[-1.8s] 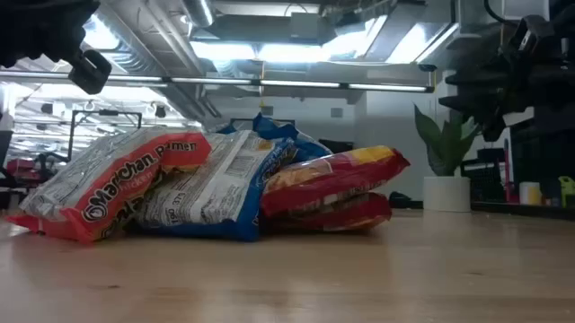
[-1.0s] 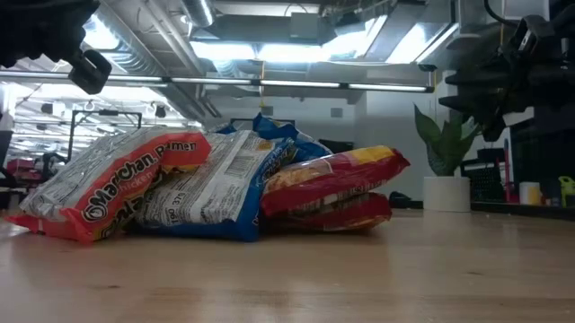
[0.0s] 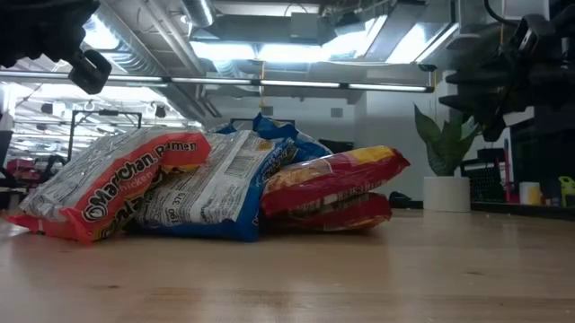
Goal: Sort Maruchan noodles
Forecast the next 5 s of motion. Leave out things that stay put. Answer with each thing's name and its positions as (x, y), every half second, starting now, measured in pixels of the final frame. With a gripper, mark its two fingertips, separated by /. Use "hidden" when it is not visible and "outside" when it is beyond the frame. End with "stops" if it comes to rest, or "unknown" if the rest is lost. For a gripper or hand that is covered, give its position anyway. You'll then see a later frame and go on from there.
robot's left gripper: (93, 2)/outside (97, 4)/(94, 1) (130, 20)/(129, 17) (142, 36)/(141, 34) (136, 12)/(135, 10) outside outside outside outside outside outside
robot's right gripper: (445, 85)/(440, 103) (440, 83)/(438, 103) (438, 84)/(437, 104) (441, 63)/(438, 84) (448, 26)/(444, 47) outside/(397, 29) outside/(347, 34) (331, 58)/(337, 82) (293, 74)/(294, 82) (301, 122)/(309, 117) (300, 168)/(309, 148)

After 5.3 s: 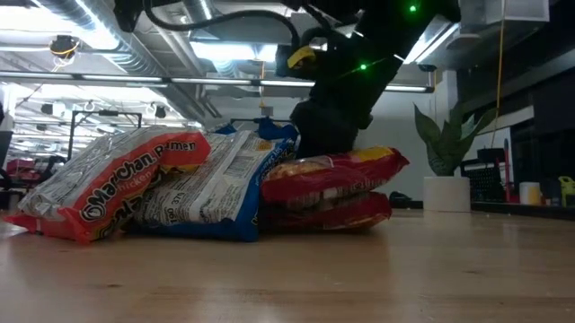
blue and yellow ramen packet: (287, 157) (289, 157) (295, 112) (364, 62) hidden hidden hidden hidden hidden hidden hidden
robot's left gripper: outside outside outside outside (182, 3)/outside (182, 7)/outside stops
robot's right gripper: (295, 181)/(309, 164) (303, 173)/(305, 172) (300, 109)/(300, 109) (363, 33)/(363, 33) outside outside outside outside outside outside outside

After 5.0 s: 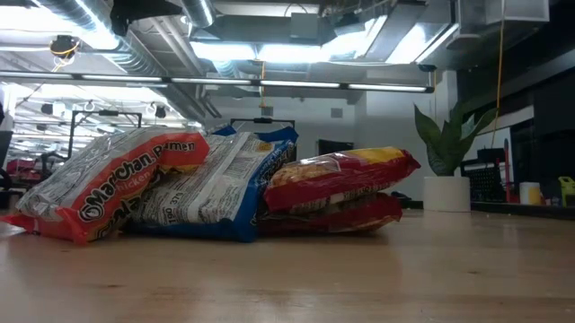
orange chicken ramen packet: (106, 184) (106, 184) (106, 184) (106, 184) (106, 184) (106, 184) (108, 184) (114, 187) (115, 186) (118, 184) (148, 183)
blue and white ramen packet: (213, 188) (213, 188) (213, 188) (213, 188) (213, 188) (213, 188) (216, 188) (229, 190) (229, 190) (229, 191) (248, 196)
red and yellow ramen packet: (339, 179) (339, 179) (339, 179) (339, 179) (339, 179) (339, 179) (341, 179) (350, 179) (350, 179) (350, 179) (371, 179)
dark red ramen packet: (332, 214) (332, 214) (332, 214) (332, 214) (332, 214) (332, 214) (335, 214) (346, 214) (346, 214) (346, 214) (367, 215)
robot's left gripper: (181, 9)/outside (181, 11)/outside (182, 4)/outside (152, 36)/(145, 7) (59, 76)/(25, 39) (42, 128)/outside (47, 185)/outside (40, 226)/outside (40, 159)/outside (22, 226)/(19, 225) (59, 236)/(59, 236)
robot's right gripper: outside outside outside outside/(375, 37) (198, 36)/(226, 81) (176, 81)/(209, 118) (173, 92)/(207, 127) (186, 111)/(222, 145) (186, 112)/(222, 146) (187, 113)/(224, 149) (180, 127)/(219, 162)

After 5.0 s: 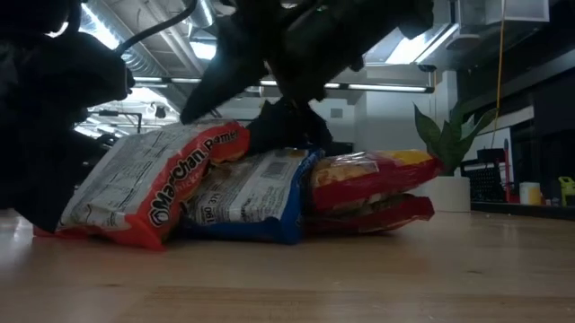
orange chicken ramen packet: (148, 183) (167, 176) (178, 175) (179, 156) (189, 88) (226, 74) (285, 132) (300, 149) hidden hidden hidden
blue and white ramen packet: (248, 196) (252, 199) stops
red and yellow ramen packet: (371, 179) (377, 180) (387, 181) (392, 181) stops
dark red ramen packet: (367, 215) (373, 215) (381, 216) stops
robot's left gripper: (59, 236)/(59, 236) (105, 225)/(104, 225) (123, 219)/(122, 219) (127, 167)/(126, 167) (142, 52)/(141, 51) (178, 15)/(177, 8) (170, 20)/(170, 9) (167, 22)/(168, 11) (167, 23)/(168, 12) (167, 25)/(167, 15) (166, 29)/(166, 19)
robot's right gripper: (180, 127)/(219, 162) (168, 129)/(208, 169) (182, 148)/(201, 168) (184, 133)/(198, 149) (191, 49)/(200, 67) (233, 59)/(239, 71) (283, 121)/(290, 127) (301, 140)/(307, 146) (295, 157)/(302, 164) (292, 156)/(309, 172) (311, 140)/(322, 149)

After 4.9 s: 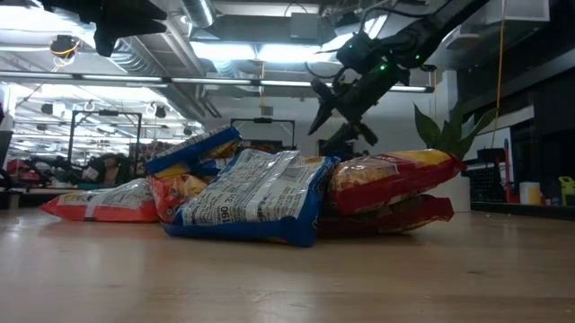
robot's left gripper: (166, 28)/(167, 18) (164, 38)/(164, 28) (160, 47)/(161, 37) (148, 86)/(146, 76) (154, 124)/(154, 124) (148, 162)/(148, 162) (159, 150)/(159, 150) (168, 165)/(168, 165) (163, 181)/(163, 181) stops
robot's right gripper: (308, 134)/(321, 146) (312, 161)/(313, 161) (324, 171)/(324, 171) (273, 91)/(279, 102) (237, 98)/(260, 122) (232, 99)/(253, 121) (225, 107)/(248, 130) (225, 124)/(249, 146) (220, 125)/(244, 148) (199, 115)/(226, 146) (206, 133)/(233, 160)

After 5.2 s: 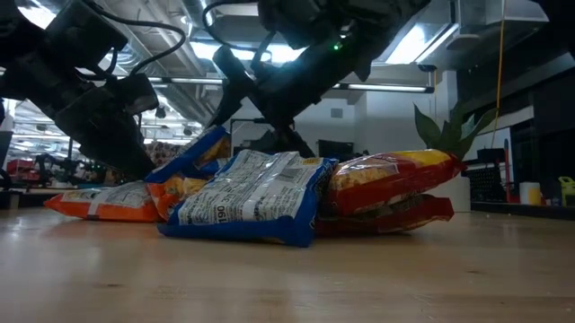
blue and yellow ramen packet: (191, 157) (192, 158) (196, 160) (196, 153) (216, 70) hidden hidden hidden hidden hidden hidden
robot's left gripper: (165, 182)/(165, 182) (167, 180)/(167, 180) (173, 174)/(173, 174) (177, 139)/(177, 139) (160, 61)/(160, 61) (157, 40)/(157, 40) (166, 55)/(166, 55) (167, 63)/(167, 63) (172, 68)/(172, 68) stops
robot's right gripper: (202, 139)/(229, 165) (197, 144)/(224, 171) (200, 148)/(213, 162) (203, 136)/(213, 148) (221, 54)/(228, 69) outside outside outside outside stops

